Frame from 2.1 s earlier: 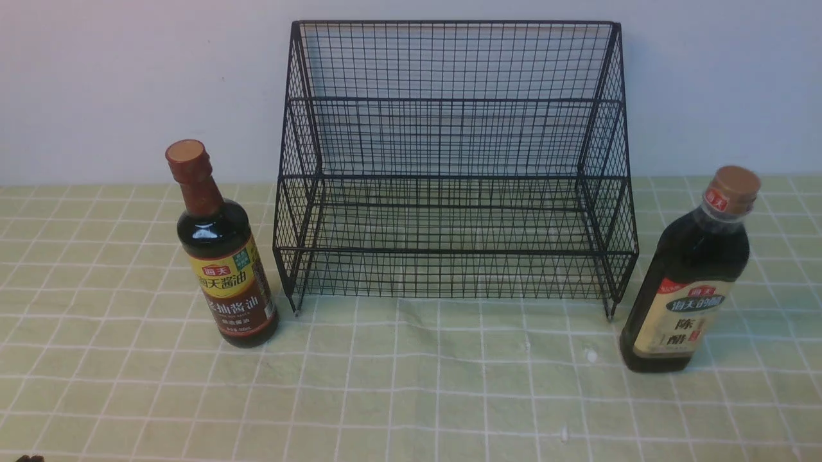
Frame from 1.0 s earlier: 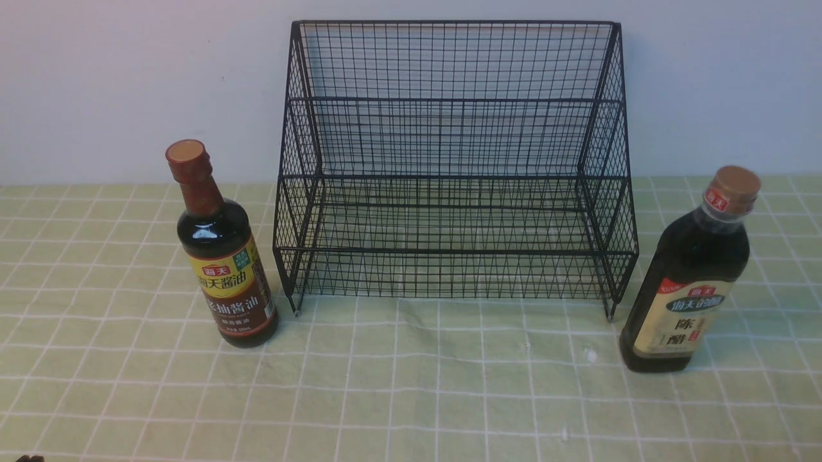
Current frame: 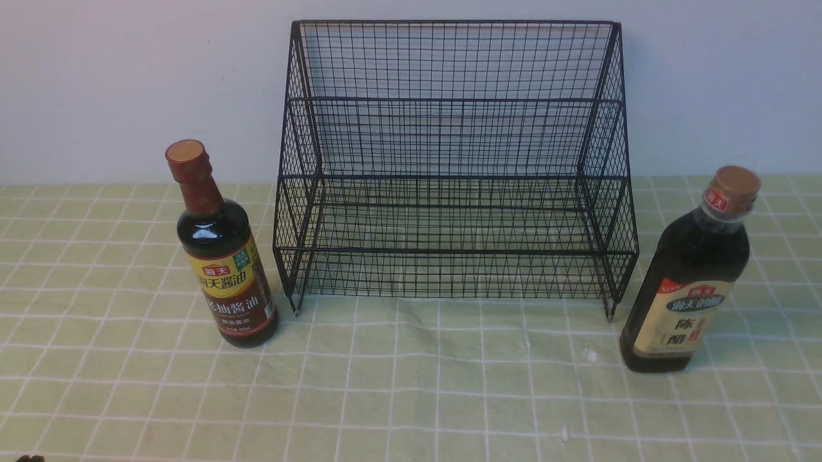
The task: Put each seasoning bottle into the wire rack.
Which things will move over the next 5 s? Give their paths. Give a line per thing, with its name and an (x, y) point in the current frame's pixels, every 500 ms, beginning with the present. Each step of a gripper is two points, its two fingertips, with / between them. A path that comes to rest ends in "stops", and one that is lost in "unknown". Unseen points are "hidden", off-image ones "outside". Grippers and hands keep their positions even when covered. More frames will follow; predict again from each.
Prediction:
vinegar bottle with beige label: (690, 276) (690, 276) (690, 276) (671, 225) (641, 140) (610, 55) (590, 135) (573, 139) stops
robot's right gripper: outside (770, 145)/(799, 145) (696, 197)/(761, 191) (712, 224)/(750, 218) (792, 21)/outside outside (604, 74)/(635, 70) (578, 47)/(627, 48) outside outside outside

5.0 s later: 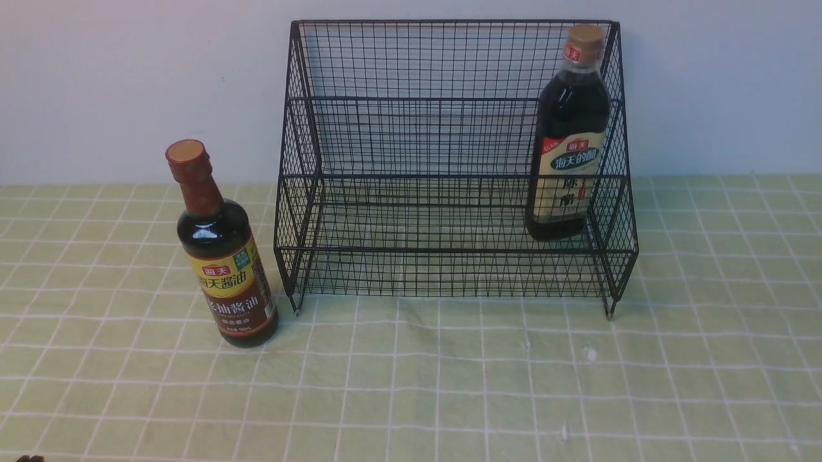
soy sauce bottle with yellow label: (224, 253) (224, 253) (224, 253) (224, 253) (224, 253) (224, 253) (224, 253) (224, 253) (224, 253) (224, 253) (199, 214)
robot's left gripper: outside outside outside outside outside outside outside outside (124, 96)/(195, 112) (188, 149)/(245, 163) (210, 169)/(234, 175)

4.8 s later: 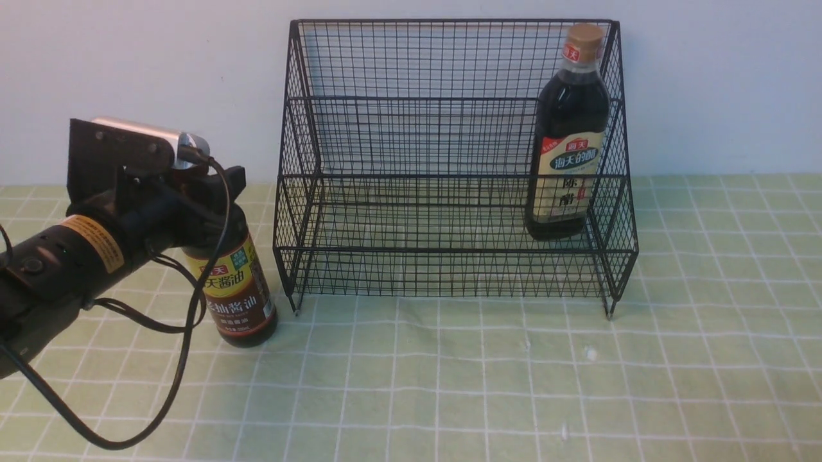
soy sauce bottle with yellow label: (224, 253) (162, 157) (240, 35) (342, 62) (351, 71) (350, 93) (358, 134) (365, 143) stops
robot's left gripper: (210, 173)/(241, 180) (152, 59)/(182, 66) outside outside outside outside (376, 45)/(397, 51) (372, 61)/(405, 67) (355, 18)/(392, 29) outside outside

